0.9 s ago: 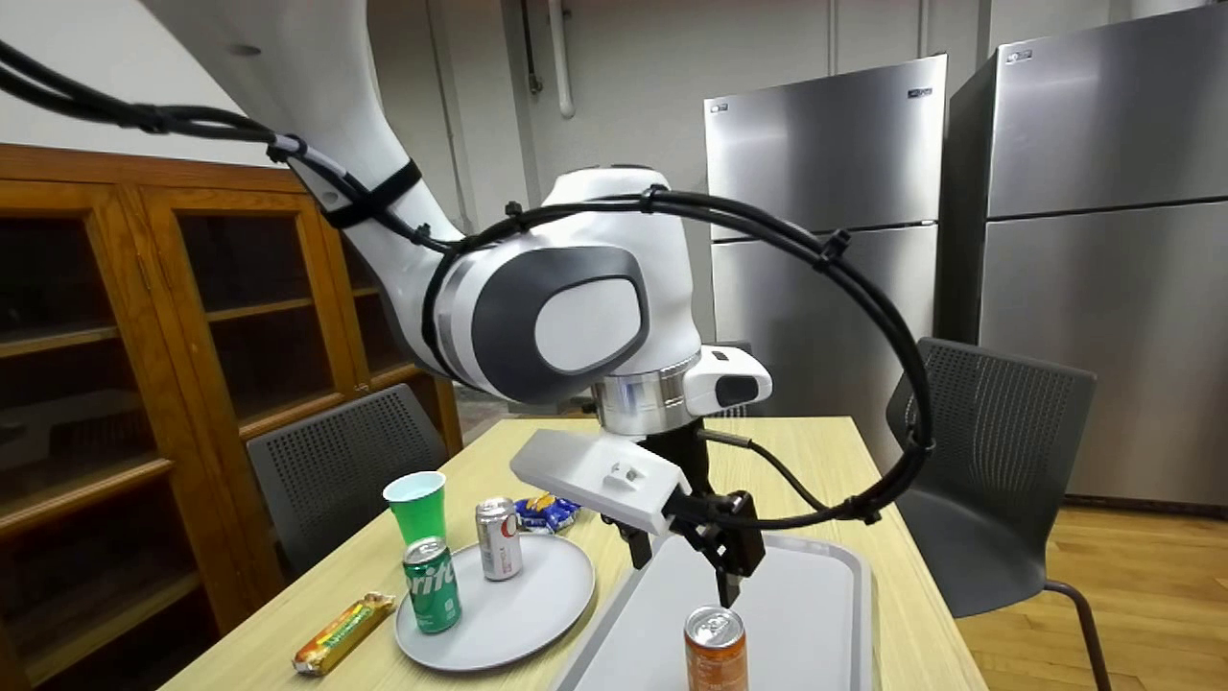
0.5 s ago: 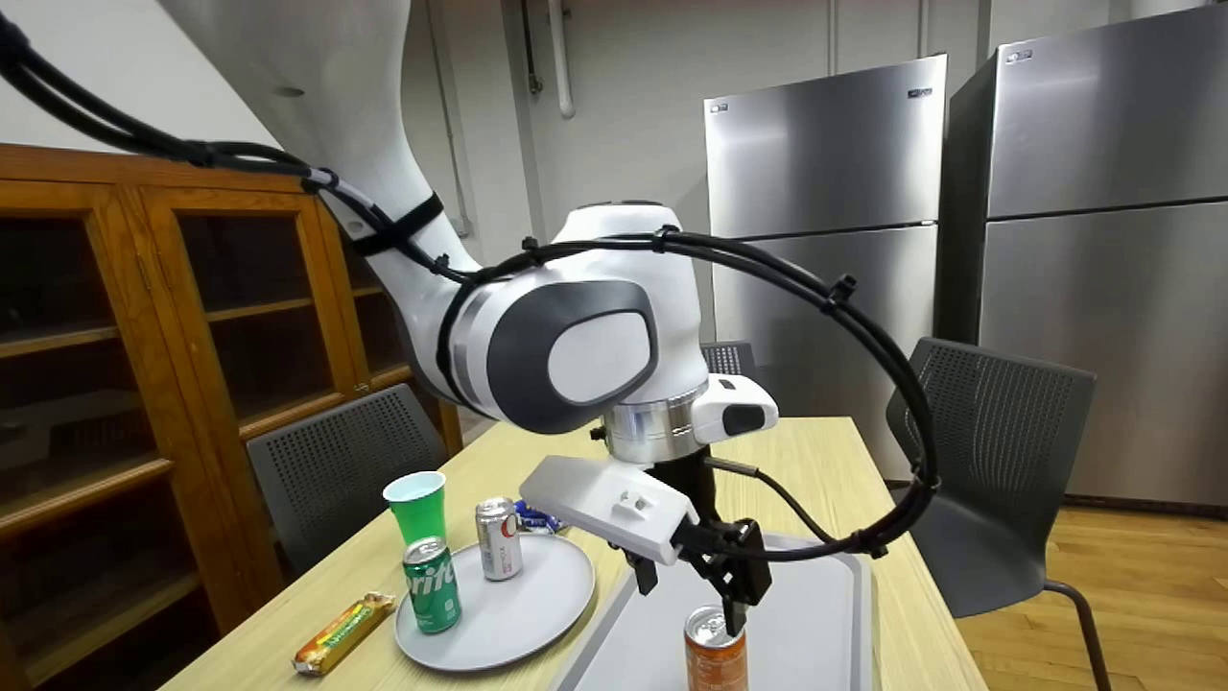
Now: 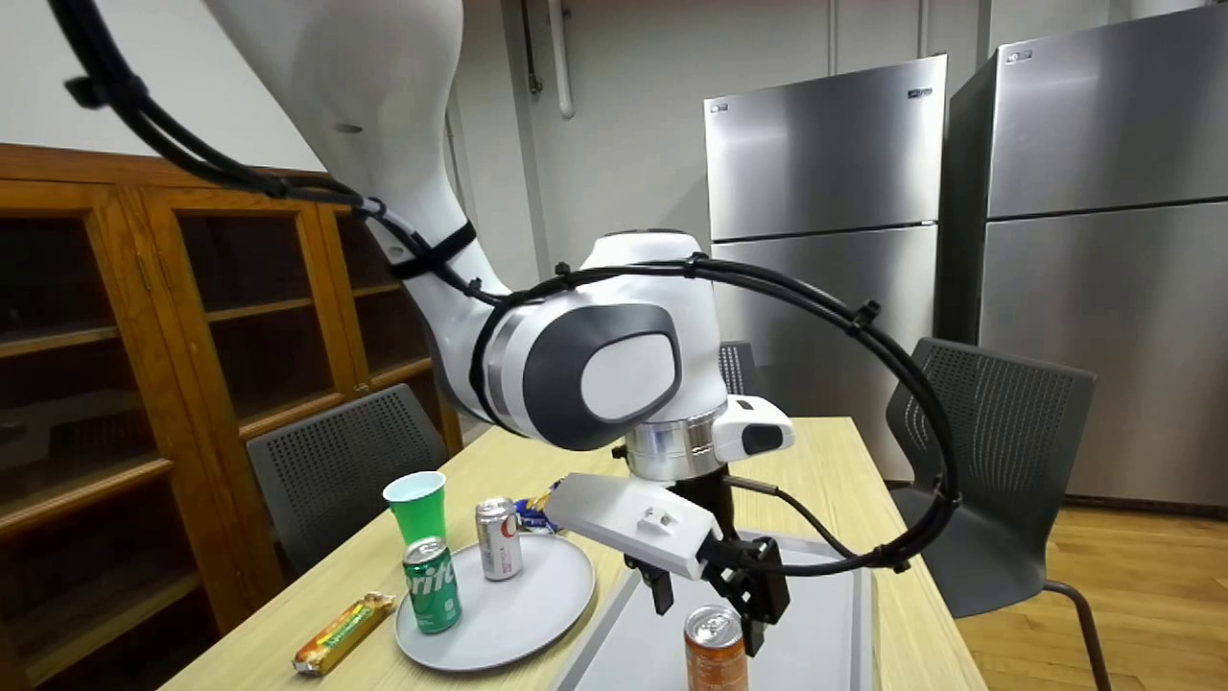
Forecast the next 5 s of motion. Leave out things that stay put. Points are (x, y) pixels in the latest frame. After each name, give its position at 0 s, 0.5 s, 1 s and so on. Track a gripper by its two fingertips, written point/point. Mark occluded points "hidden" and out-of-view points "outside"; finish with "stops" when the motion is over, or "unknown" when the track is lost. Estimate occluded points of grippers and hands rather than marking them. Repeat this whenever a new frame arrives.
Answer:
orange soda can: (718, 672) (718, 672) (718, 672) (718, 672) (704, 650) (679, 609) (631, 564) (587, 551) (558, 553) (537, 565) (539, 574)
gripper: (753, 645)/(667, 612) (767, 657)/(681, 626) (762, 660)/(677, 632) (753, 667)/(684, 644) (744, 663)/(688, 645) (708, 604)/(654, 593) (656, 553)/(605, 549) (612, 536)/(562, 539) (584, 537)/(536, 546) (561, 547)/(514, 560) (561, 552)/(516, 569)

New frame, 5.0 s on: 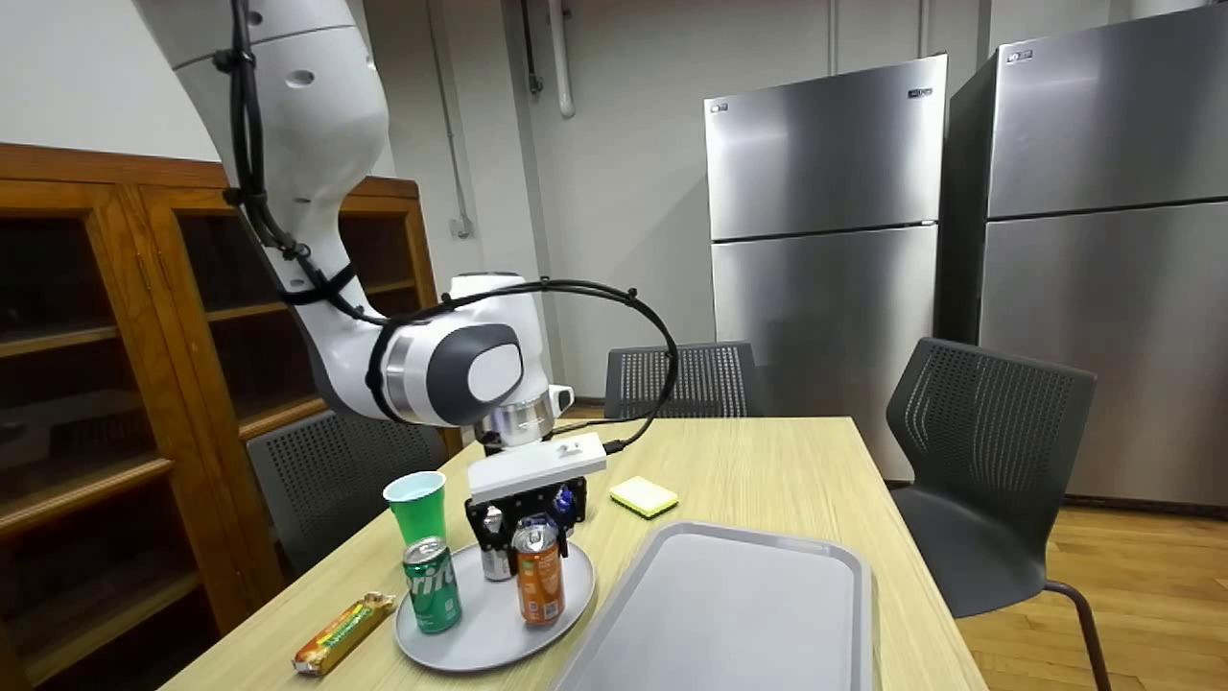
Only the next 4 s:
gripper: (561, 552)/(516, 569) (558, 554)/(514, 571) (567, 542)/(503, 567) (566, 532)/(502, 557) (576, 503)/(510, 526) (583, 490)/(510, 503) (571, 486)/(494, 492) stops

